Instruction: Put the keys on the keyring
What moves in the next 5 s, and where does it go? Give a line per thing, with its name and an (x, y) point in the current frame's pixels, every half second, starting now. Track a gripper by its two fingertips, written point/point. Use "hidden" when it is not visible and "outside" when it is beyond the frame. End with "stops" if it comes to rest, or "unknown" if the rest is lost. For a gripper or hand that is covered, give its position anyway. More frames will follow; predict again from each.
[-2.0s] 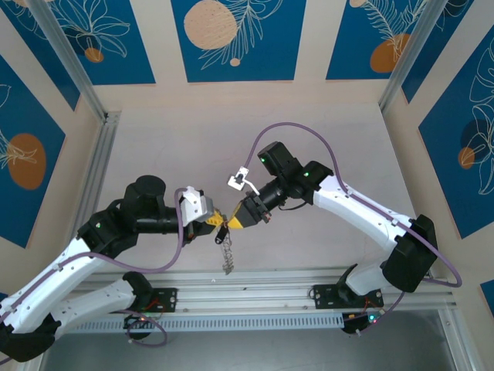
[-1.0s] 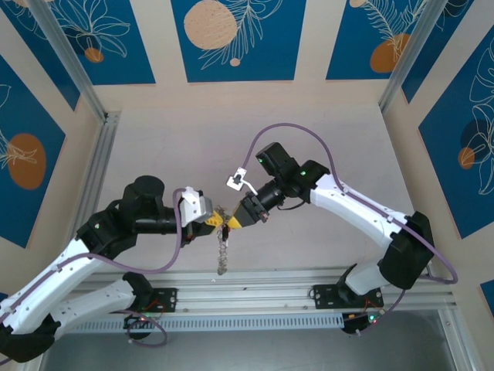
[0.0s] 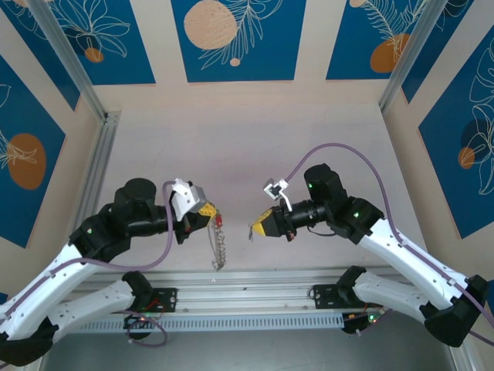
metal keyring plate with tagged keys: (217, 240) (213, 241) (222, 237) (230, 233) (232, 231) stops
key with black tag: (252, 231) (264, 230) (270, 236) (280, 226) (283, 222) stops
robot's left gripper: (216, 211)/(216, 211) (213, 216)/(213, 216) (218, 217)/(218, 217) (240, 205)/(240, 206) (242, 199)/(243, 199) (240, 200)/(240, 200) (239, 193)/(253, 201) (249, 195)/(262, 201) (222, 192)/(232, 197) (222, 200)/(227, 203) (226, 201)/(226, 201)
robot's right gripper: (254, 227)/(254, 227) (269, 226)/(269, 226) (273, 238)/(273, 238) (281, 224)/(281, 224) (279, 215)/(285, 218) (287, 210)/(297, 213) (293, 212)/(304, 217) (291, 212)/(303, 218) (275, 218)/(289, 221) (277, 215)/(291, 218) (283, 210)/(297, 213)

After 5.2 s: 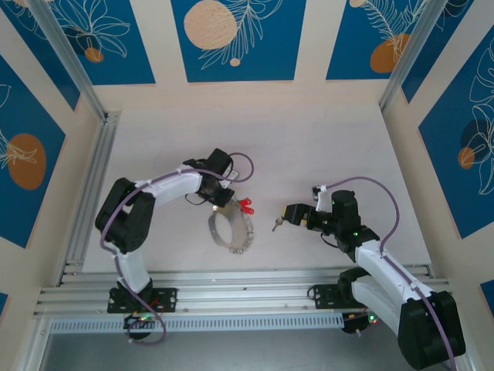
metal keyring plate with tagged keys: (231, 227) (222, 198) (228, 217) (226, 202) (228, 201) (228, 207) (228, 217) (228, 206) (233, 209) (229, 211) (220, 210)
robot's left gripper: (224, 202)/(225, 202) (218, 193)/(218, 193) (220, 198)/(220, 198) (224, 199)/(225, 199) (224, 196)/(225, 196) (224, 194)/(225, 194) (224, 194)/(224, 194) (224, 195)/(225, 195) (224, 196)/(224, 196) (224, 194)/(224, 195) (220, 203)/(220, 204)
robot's right gripper: (283, 210)/(297, 213) (274, 216)/(282, 208) (250, 225)/(251, 214) (237, 225)/(239, 215) (238, 213)/(240, 208) (246, 203)/(247, 200) (251, 204)/(251, 204) (251, 209)/(254, 202) (243, 221)/(246, 211) (243, 222)/(247, 212) (252, 222)/(257, 212)

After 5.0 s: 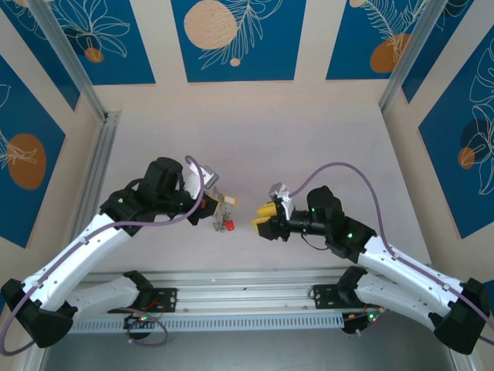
metal keyring plate with tagged keys: (220, 210) (218, 230) (227, 216) (226, 216) (228, 217) (229, 217) (225, 208) (224, 211) (227, 218) (231, 223) (235, 226)
robot's left gripper: (219, 204)/(220, 204) (231, 204)/(232, 205) (226, 188)/(240, 196) (204, 197)/(222, 207) (211, 200)/(221, 207) (217, 204)/(220, 206) (210, 187)/(212, 188) (210, 192)/(211, 193) (225, 203)/(226, 204) (229, 206)/(229, 207) (231, 205)/(232, 206)
robot's right gripper: (252, 222)/(257, 212) (266, 211)/(272, 203) (269, 208)/(275, 201) (270, 208)/(275, 201) (273, 206)/(278, 199) (275, 205)/(280, 199) (273, 215)/(281, 208) (268, 223)/(270, 217) (258, 236)/(258, 232) (258, 235)/(258, 233) (261, 239)/(263, 235)

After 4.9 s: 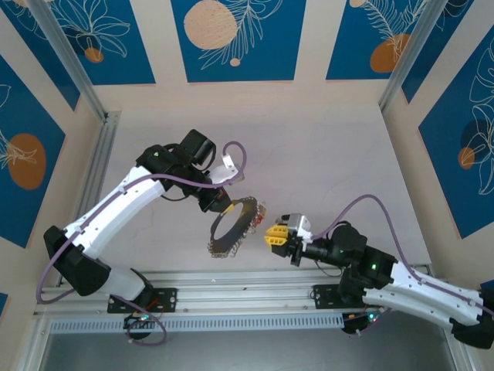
robot's right gripper: (264, 237)/(266, 232) (253, 233)/(254, 231) (257, 231)/(258, 230) (255, 230)/(259, 223) (253, 227)/(256, 223) (254, 225)/(257, 220) (257, 224)/(260, 219) (255, 225)/(258, 220) (254, 226)/(256, 222) (256, 225)/(258, 221) (253, 232)/(255, 227)

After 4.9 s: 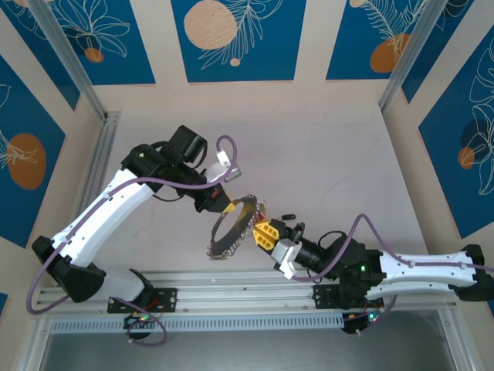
metal keyring plate with tagged keys: (235, 226) (234, 226) (236, 225) (246, 221) (251, 215) (256, 208) stops
robot's left gripper: (231, 205)/(231, 206) (231, 205)/(231, 206) (231, 205)/(231, 206) (230, 205)/(230, 206) (223, 198)/(230, 203) (227, 198)/(235, 202) (226, 200)/(233, 204) (226, 197)/(234, 201) (227, 194)/(234, 198) stops
robot's right gripper: (254, 229)/(256, 225) (251, 231)/(253, 226) (251, 224)/(254, 219) (252, 221)/(254, 216) (294, 189)/(307, 180) (289, 188)/(301, 186) (274, 198)/(285, 196) (271, 204)/(281, 202) (273, 210)/(283, 208) (273, 209)/(281, 207) (276, 211)/(280, 210)

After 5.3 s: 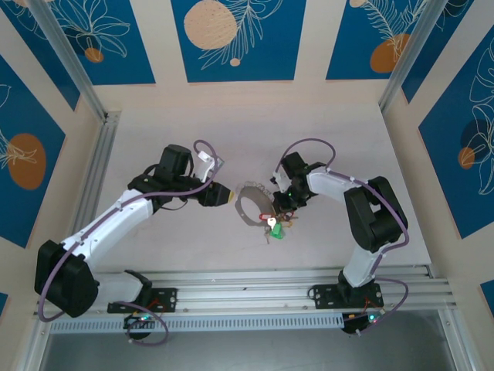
metal keyring plate with tagged keys: (258, 206) (245, 214) (232, 222) (230, 230) (230, 232) (230, 233) (231, 234) (231, 234) (232, 234) (237, 231) (242, 228)
robot's left gripper: (226, 191)/(232, 195) (225, 193)/(229, 195) (221, 199)/(221, 199) (222, 208)/(222, 211) (234, 216)/(234, 221) (235, 216)/(234, 221) (233, 212)/(233, 220) (235, 214)/(235, 217) (235, 216)/(235, 216) (236, 213)/(236, 213) (236, 212)/(236, 212)
robot's right gripper: (277, 212)/(277, 212) (254, 203)/(254, 203) (241, 206)/(241, 206) (238, 213)/(238, 213) (238, 215)/(238, 215) (238, 215)/(238, 215) (238, 215)/(238, 215) (238, 216)/(238, 216) (238, 218)/(237, 211) (247, 220)/(246, 208) (244, 216)/(244, 209)

